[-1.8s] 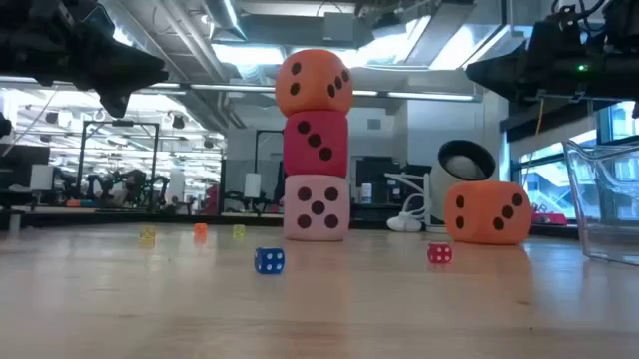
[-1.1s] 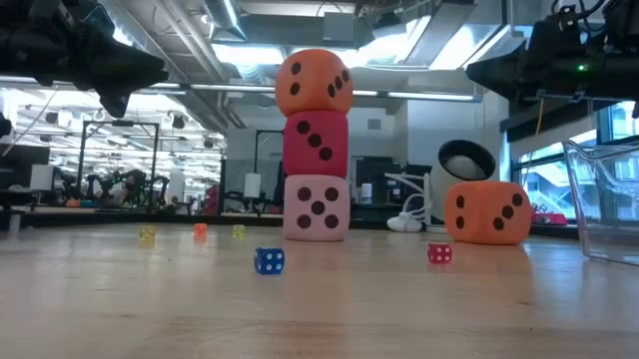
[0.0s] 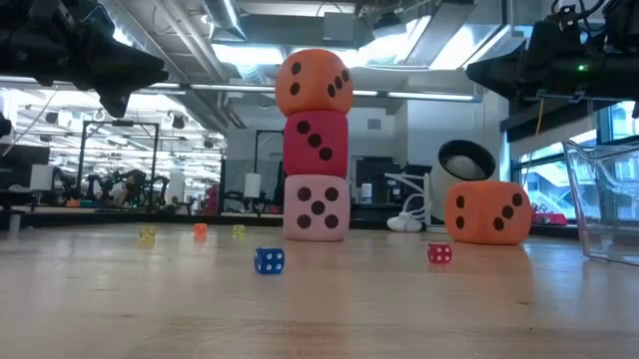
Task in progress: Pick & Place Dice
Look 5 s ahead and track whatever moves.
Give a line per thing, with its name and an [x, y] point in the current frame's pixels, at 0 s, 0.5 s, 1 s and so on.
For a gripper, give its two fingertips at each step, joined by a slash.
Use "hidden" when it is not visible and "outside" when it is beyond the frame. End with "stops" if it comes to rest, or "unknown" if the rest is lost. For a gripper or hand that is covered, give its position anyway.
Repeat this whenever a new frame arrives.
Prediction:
robot's left gripper: [169, 83]/[166, 75] [169, 83]/[166, 75] [169, 83]/[166, 75] [169, 80]/[167, 72] [173, 68]/[170, 59] [180, 68]/[179, 60] [202, 69]/[205, 60] [243, 75]/[244, 63] [254, 102]/[255, 87] [259, 85]/[256, 67] [271, 93]/[267, 81]
robot's right gripper: [467, 68]/[469, 74] [467, 68]/[469, 74] [468, 67]/[469, 75] [469, 64]/[468, 78] [469, 60]/[468, 75] [443, 24]/[441, 37] [385, 54]/[386, 63] [368, 59]/[368, 72] [371, 63]/[370, 82] [369, 65]/[367, 84] [365, 77]/[364, 95]

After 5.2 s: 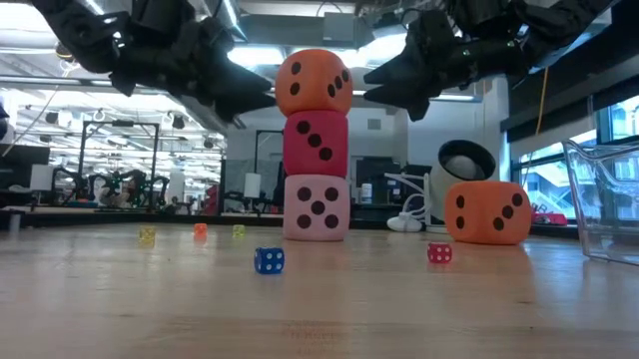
large orange foam die: [315, 83] [315, 83] [307, 82] [307, 71] [309, 62] [311, 60] [312, 55] [317, 39] [365, 18] [499, 11] [593, 43]
robot's left gripper: [276, 102]/[273, 90] [283, 102]/[280, 90] [283, 102]/[280, 90] [285, 92]/[283, 76] [289, 75]/[285, 61] [287, 71]/[285, 65] [284, 66]/[281, 59] [285, 57]/[281, 50] [329, 21]/[327, 14] [456, 23]/[458, 15] [551, 58]/[556, 52]
robot's right gripper: [364, 80]/[364, 95] [361, 93]/[362, 107] [345, 92]/[345, 107] [334, 75]/[334, 92] [333, 75]/[333, 92] [337, 74]/[334, 93] [357, 53]/[350, 77] [376, 28]/[370, 51] outside/[396, 0] outside outside

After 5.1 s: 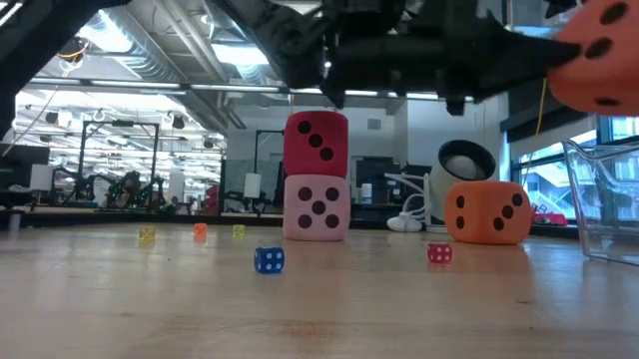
large orange foam die: [609, 52] [616, 81] [637, 177] hidden hidden hidden hidden hidden hidden hidden hidden
robot's left gripper: [564, 68]/[569, 62] [569, 87]/[579, 82] [566, 89]/[583, 79] [559, 44]/[573, 28] outside outside outside outside [282, 49]/[281, 39] [279, 72]/[280, 57] [276, 85]/[277, 70]
robot's right gripper: outside outside outside outside outside outside outside outside outside/[372, 24] [374, 2]/[368, 31] [374, 2]/[368, 31]

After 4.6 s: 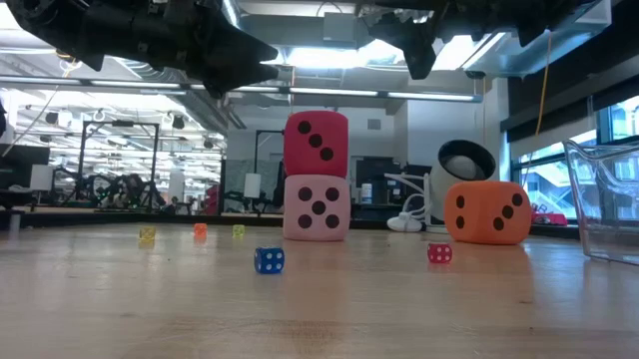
robot's left gripper: [279, 74]/[279, 58] [274, 92]/[274, 78] [269, 106]/[269, 94] [266, 122]/[270, 111] [267, 137]/[278, 128] [271, 157]/[285, 150] [287, 150]/[302, 143] [280, 156]/[297, 151] stops
robot's right gripper: [374, 2]/[368, 31] [375, 1]/[369, 30] outside/[373, 31] [369, 21]/[370, 48] [358, 81]/[370, 97] [364, 100]/[379, 110] [365, 101]/[380, 111] [366, 103]/[381, 112] [368, 142]/[384, 148] [361, 138]/[377, 144] [349, 152]/[365, 159]

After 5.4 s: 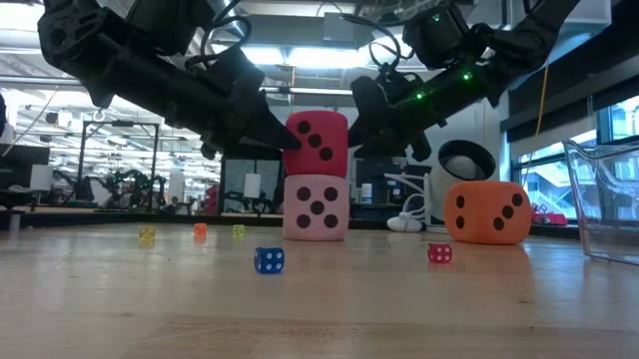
large red foam die: [316, 143] [324, 138] [325, 135] [326, 135] [326, 136] [327, 138] stops
large pale pink foam die: [316, 207] [330, 208] [338, 207] [332, 207] stops
robot's left gripper: [285, 156]/[301, 147] [304, 175]/[322, 165] [310, 177]/[328, 169] [301, 170]/[318, 161] [299, 165]/[316, 155] [298, 169]/[314, 159] [300, 172]/[315, 159] [297, 179]/[310, 167] [284, 157]/[294, 141] [271, 173]/[274, 157] [270, 110]/[270, 98]
robot's right gripper: [339, 146]/[354, 155] [331, 131]/[346, 142] [327, 126]/[341, 137] [329, 134]/[344, 144] [329, 136]/[344, 145] [331, 141]/[346, 149] [331, 140]/[345, 148] [332, 142]/[346, 148] [335, 141]/[349, 147] [360, 133]/[373, 137] [393, 95]/[402, 106]

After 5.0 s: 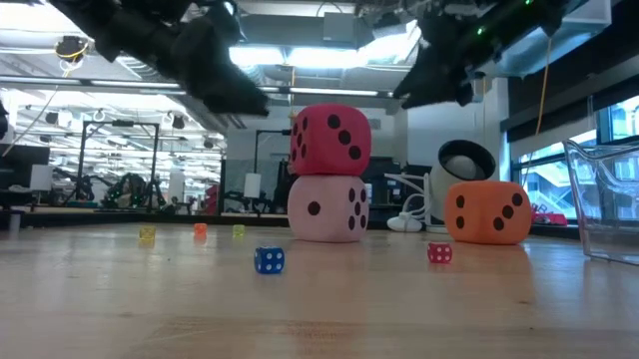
large pale pink foam die: [329, 208] [329, 208] [329, 208] [329, 208] [328, 208] [327, 207] [327, 207] [333, 208] [342, 208] stops
robot's left gripper: [270, 110]/[270, 98] [270, 126]/[259, 109] [270, 142]/[257, 130] [267, 144]/[256, 133] [267, 144]/[257, 133] [270, 142]/[257, 131] [277, 139]/[264, 127] [299, 151]/[285, 138] [326, 152]/[309, 140] [326, 152]/[317, 145] [311, 137]/[307, 132]
robot's right gripper: [393, 95]/[402, 106] [402, 86]/[405, 107] [390, 107]/[398, 128] [378, 163]/[387, 177] [364, 147]/[375, 160] [359, 139]/[370, 153] [359, 139]/[370, 153] [358, 137]/[369, 151] [359, 138]/[370, 152] [360, 138]/[371, 153] [359, 129]/[369, 146]

